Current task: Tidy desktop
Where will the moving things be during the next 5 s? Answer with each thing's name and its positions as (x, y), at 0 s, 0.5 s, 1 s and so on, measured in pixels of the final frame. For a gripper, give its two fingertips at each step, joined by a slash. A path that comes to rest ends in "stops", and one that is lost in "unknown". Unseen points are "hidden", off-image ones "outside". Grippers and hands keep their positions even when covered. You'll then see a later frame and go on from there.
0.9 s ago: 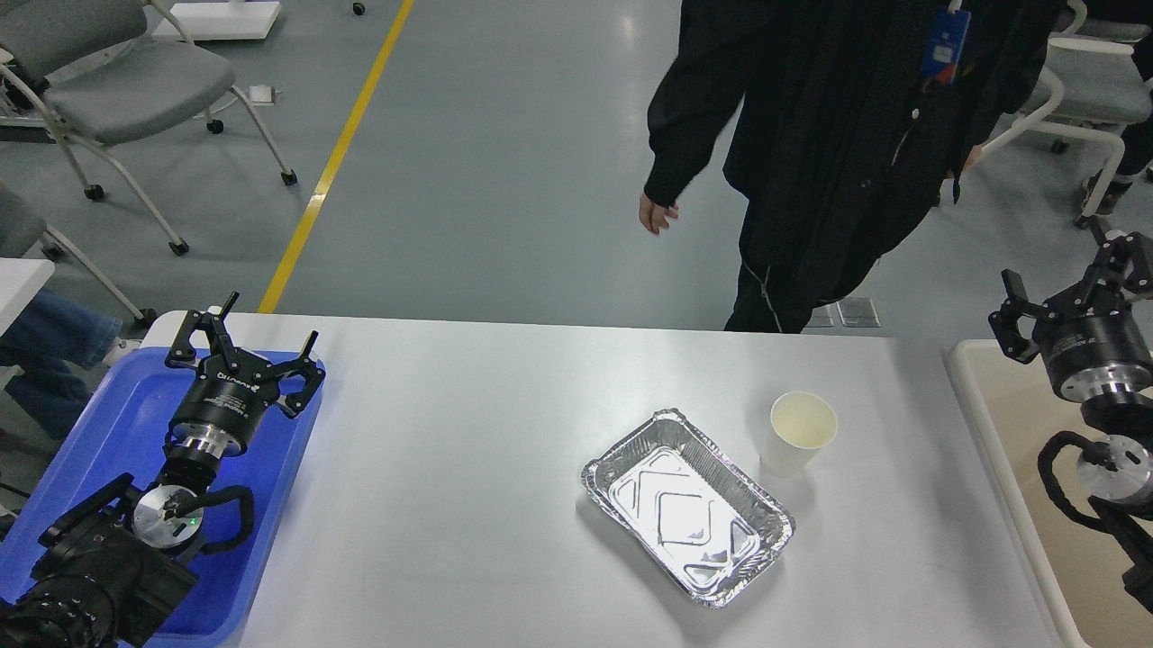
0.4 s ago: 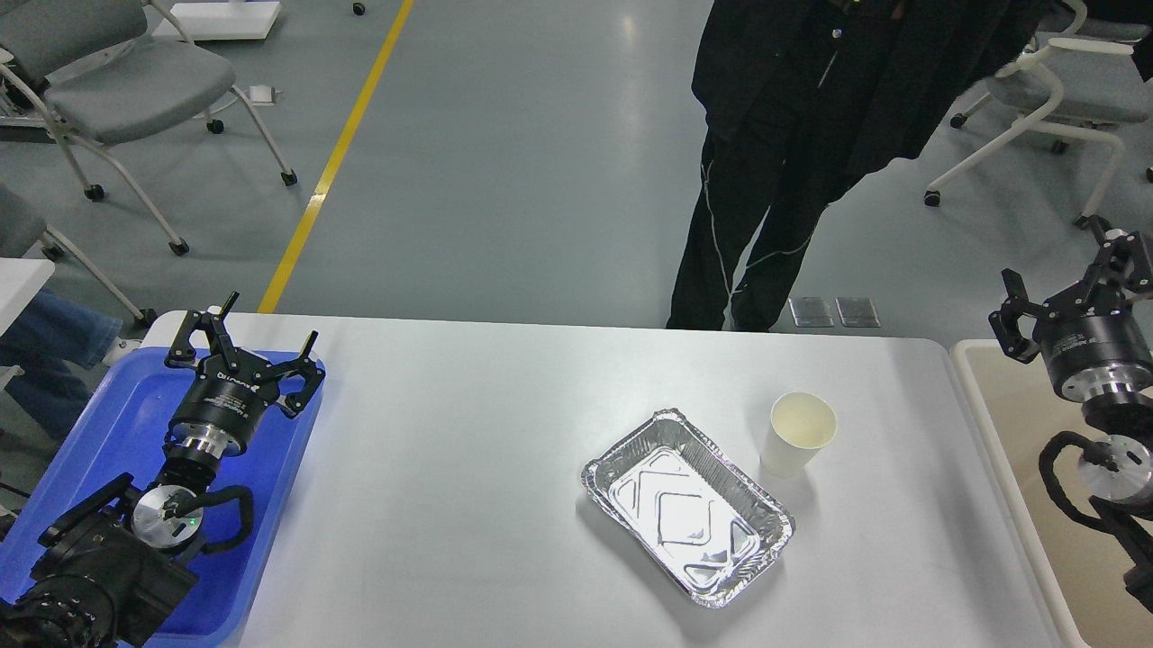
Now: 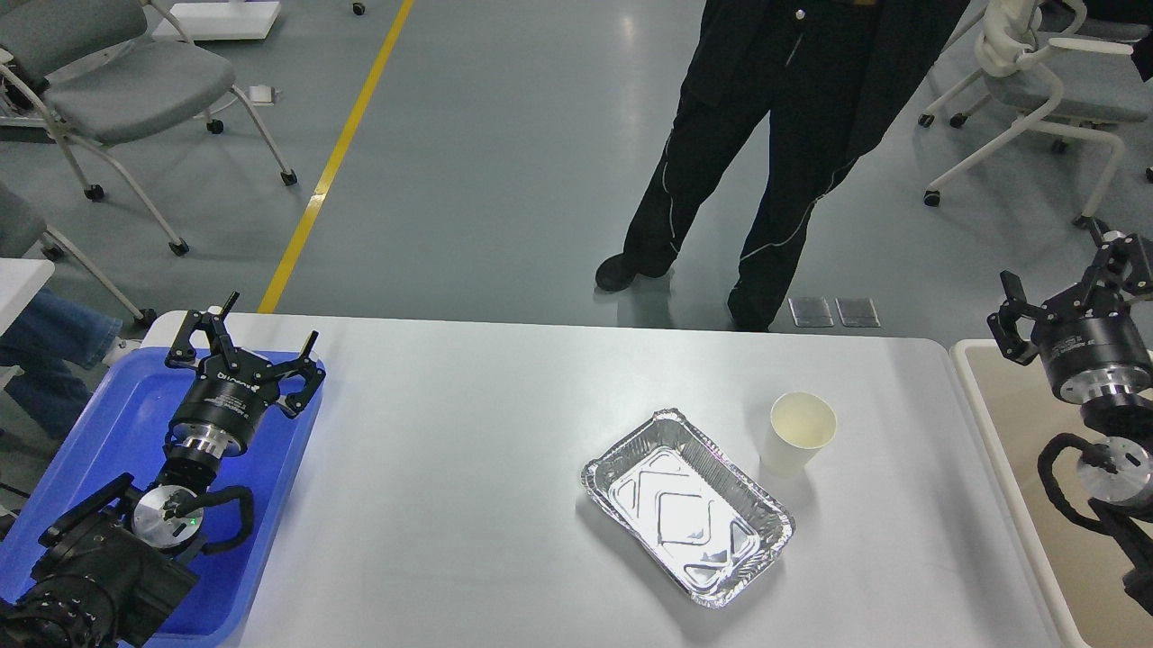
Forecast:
white paper cup: (796, 434) (796, 434) (796, 434) (796, 434) (796, 434) (796, 434) (796, 434) (796, 434) (795, 434) (786, 440) (776, 388)
robot's right gripper: (1111, 222)/(1029, 268) (1108, 234)/(1028, 280) (1125, 227)/(1051, 278) (1043, 182)/(1019, 247) (901, 262)/(945, 293) (820, 332)/(874, 330) (795, 401)/(848, 388) (801, 415)/(847, 404) (792, 409)/(817, 403) (792, 412)/(792, 412) (788, 343)/(788, 343)

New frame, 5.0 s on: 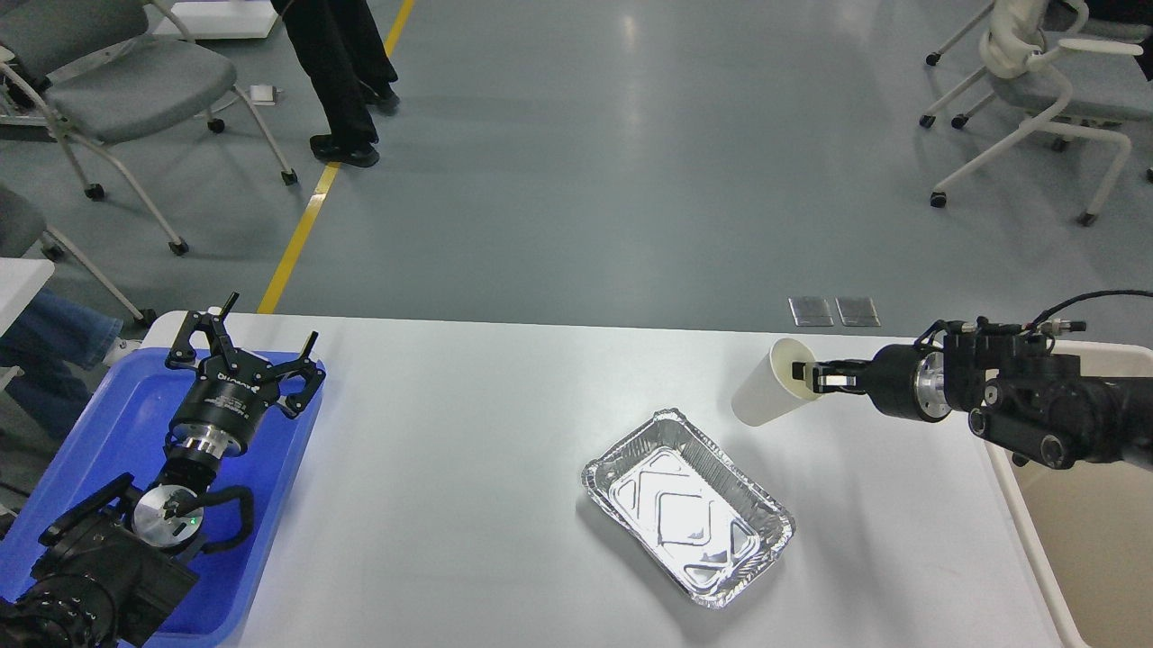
white paper cup: (775, 383) (905, 254) (1050, 155) hidden hidden (1108, 472) (1103, 466) hidden hidden hidden hidden
robot's right gripper: (790, 331)/(790, 331) (878, 189)/(878, 189) (1097, 154)/(1097, 154) outside outside outside (1148, 441)/outside outside outside/(1124, 240) outside/(1075, 112) (1031, 203)/(962, 252)

